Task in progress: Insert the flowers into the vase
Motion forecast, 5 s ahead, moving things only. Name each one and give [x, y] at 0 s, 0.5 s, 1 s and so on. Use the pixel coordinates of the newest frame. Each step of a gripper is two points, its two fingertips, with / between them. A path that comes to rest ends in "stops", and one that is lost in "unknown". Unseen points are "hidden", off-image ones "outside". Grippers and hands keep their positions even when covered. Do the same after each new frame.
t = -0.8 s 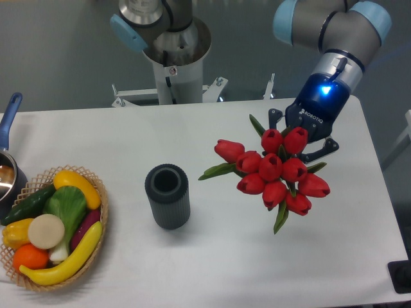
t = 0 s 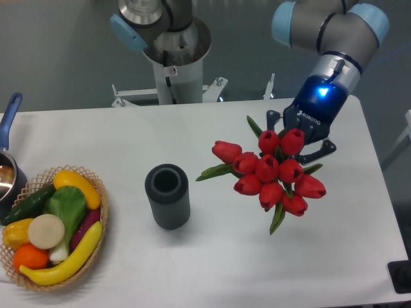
red tulip bouquet: [270, 173] [253, 160] [235, 146] [192, 125] [164, 120] [153, 129] [150, 141] [150, 154] [150, 167] [150, 171] [151, 177]
gripper: [278, 178]/[268, 172] [269, 181]/[259, 175] [239, 170]/[229, 162] [195, 142]/[186, 134] [166, 144]/[158, 136] [164, 149]/[157, 141] [158, 159]/[151, 151] [158, 168]/[152, 160] [160, 178]/[154, 171] [160, 181]/[153, 173] [162, 184]/[153, 174]

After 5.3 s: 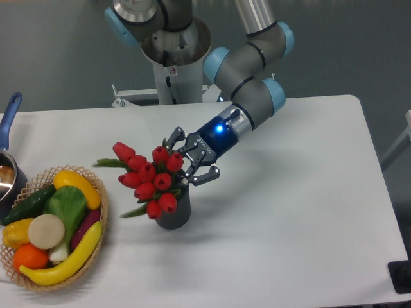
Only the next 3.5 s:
gripper: [172, 188]/[157, 171] [186, 189]/[160, 160] [232, 179]/[201, 155] [310, 161]/[271, 146] [353, 141]/[310, 131] [358, 125]/[320, 111] [373, 98]/[339, 77] unknown

